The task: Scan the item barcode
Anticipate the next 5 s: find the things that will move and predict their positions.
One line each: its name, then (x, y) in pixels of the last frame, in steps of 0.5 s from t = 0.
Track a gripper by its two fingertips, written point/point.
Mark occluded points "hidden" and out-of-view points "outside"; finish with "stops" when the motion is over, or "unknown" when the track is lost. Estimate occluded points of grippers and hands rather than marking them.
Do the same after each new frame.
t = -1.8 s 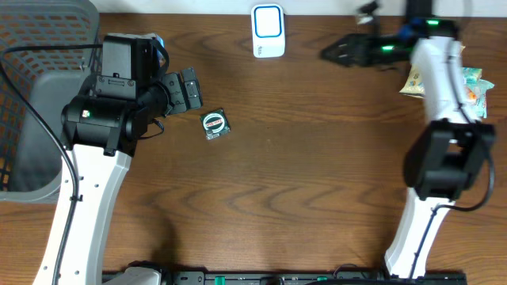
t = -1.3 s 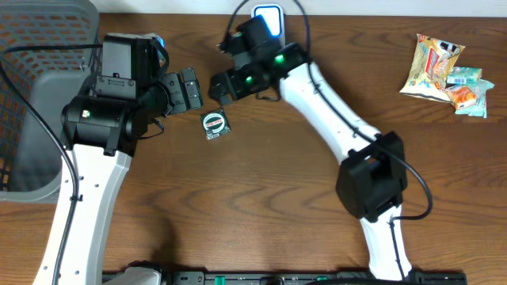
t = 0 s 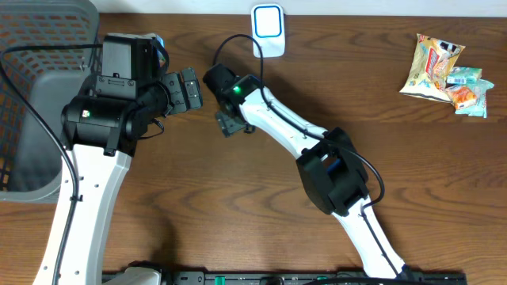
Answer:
small dark green box with round white label: hidden hidden hidden (257, 97) (257, 97) (257, 97) (257, 97) (259, 91) (263, 75) (268, 64) (272, 76)
right gripper: (226, 127)/(246, 123) (234, 117)/(252, 112) (239, 114)/(257, 109) (246, 101)/(265, 95) (256, 73)/(275, 68) (249, 94)/(269, 88) (246, 101)/(267, 95) (249, 86)/(269, 80) (255, 47)/(273, 43) (260, 25)/(276, 21) (261, 69)/(280, 64)

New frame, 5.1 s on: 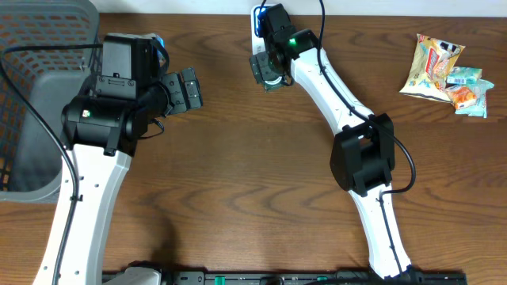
small dark green box with round white label: (273, 78) hidden hidden hidden (261, 20) (272, 17) (300, 13) (342, 8) (391, 22) (437, 70) (435, 70)
right gripper: (261, 78)/(281, 73) (261, 76)/(280, 71) (260, 73)/(278, 69) (258, 53)/(274, 58) (255, 13)/(266, 38) (272, 4)/(272, 31) (303, 1)/(297, 26) (346, 0)/(341, 19) (397, 7)/(391, 35) (459, 34)/(466, 73) (448, 51)/(471, 83)

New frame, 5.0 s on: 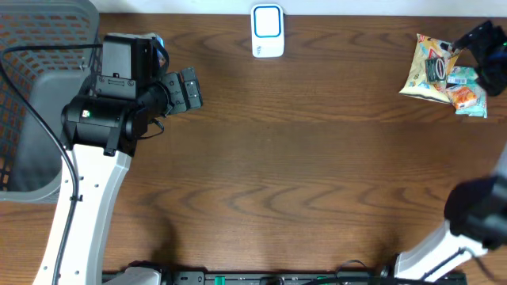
right gripper: (452, 47)/(477, 79) (384, 112)/(385, 135) (357, 137)/(353, 155) (355, 138)/(351, 156) (367, 146)/(365, 167) (393, 162)/(396, 193) (428, 180)/(504, 190) (430, 146)/(505, 157) (384, 146)/(438, 146) (372, 153)/(422, 148) (369, 157)/(417, 152)

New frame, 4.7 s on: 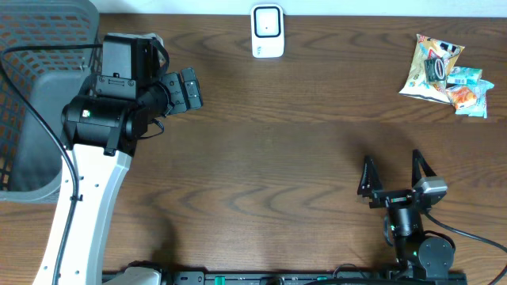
left gripper: (187, 85)/(190, 105) (187, 85)/(190, 105) (187, 85)/(190, 105) (187, 85)/(190, 105) (187, 85)/(190, 105) (187, 85)/(190, 105) (187, 85)/(190, 105) (187, 85)/(190, 105) (187, 85)/(190, 105) (170, 118)/(193, 129) (152, 150)/(195, 154)
right gripper: (368, 156)/(416, 150) (369, 157)/(417, 154) (371, 159)/(419, 158) (373, 160)/(421, 162) (367, 162)/(415, 159) stops

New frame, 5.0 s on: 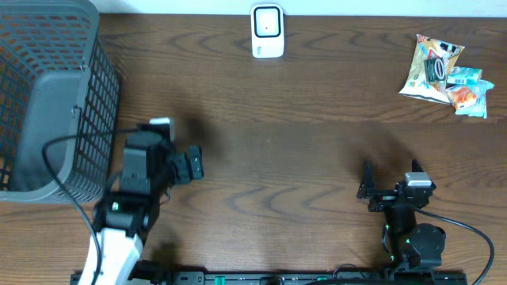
left gripper: (152, 150)/(195, 154) (148, 153)/(192, 156) (144, 155)/(189, 159) (141, 158)/(186, 161) (139, 159)/(183, 161) (135, 160)/(180, 160) (128, 161)/(173, 160) (122, 162)/(170, 159) stops

